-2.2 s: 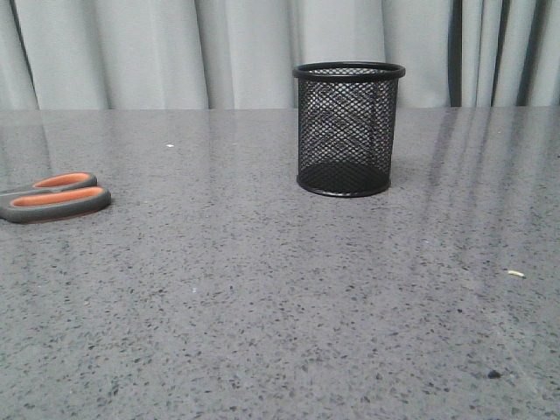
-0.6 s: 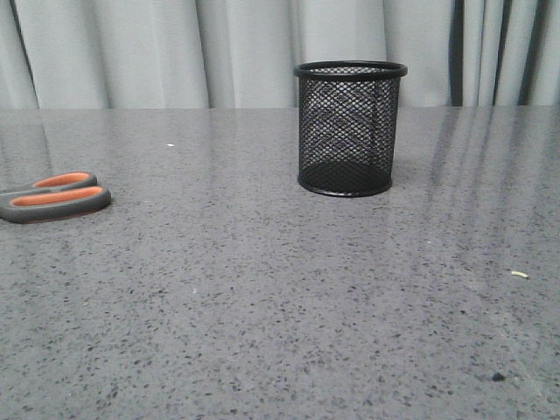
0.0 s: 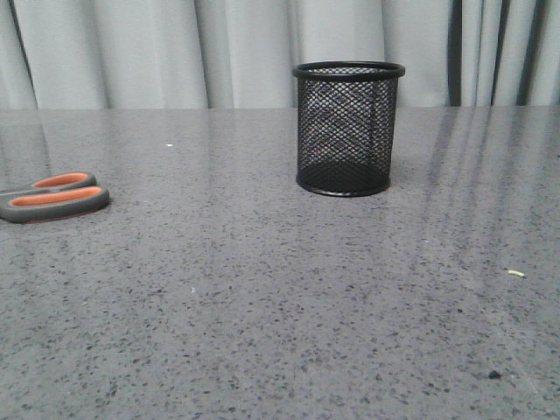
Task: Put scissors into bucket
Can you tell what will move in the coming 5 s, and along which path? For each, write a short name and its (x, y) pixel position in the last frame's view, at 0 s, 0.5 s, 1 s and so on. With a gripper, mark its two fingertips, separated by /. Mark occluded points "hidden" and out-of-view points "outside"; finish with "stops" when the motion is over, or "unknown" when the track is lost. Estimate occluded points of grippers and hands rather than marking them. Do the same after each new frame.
grey and orange scissors: (7, 202) (7, 202) (7, 202) (7, 202) (7, 202) (7, 202) (7, 202) (7, 202) (7, 202) (15, 203) (37, 59)
robot's left gripper: outside outside outside outside outside outside outside outside outside outside (13, 71)/(7, 80)

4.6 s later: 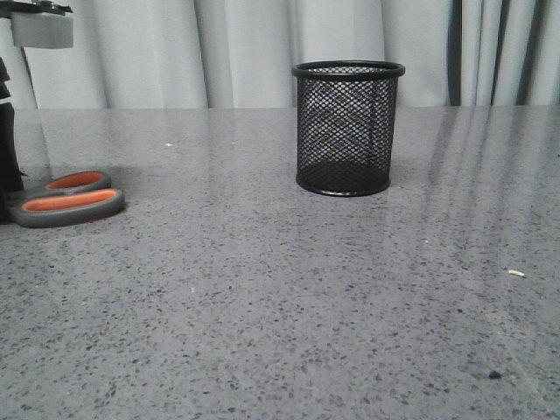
grey and orange scissors: (17, 203) (42, 23) hidden hidden hidden hidden (415, 16) (381, 66) (382, 69) stops
robot's left gripper: outside (19, 19)/(13, 29) outside outside outside stops

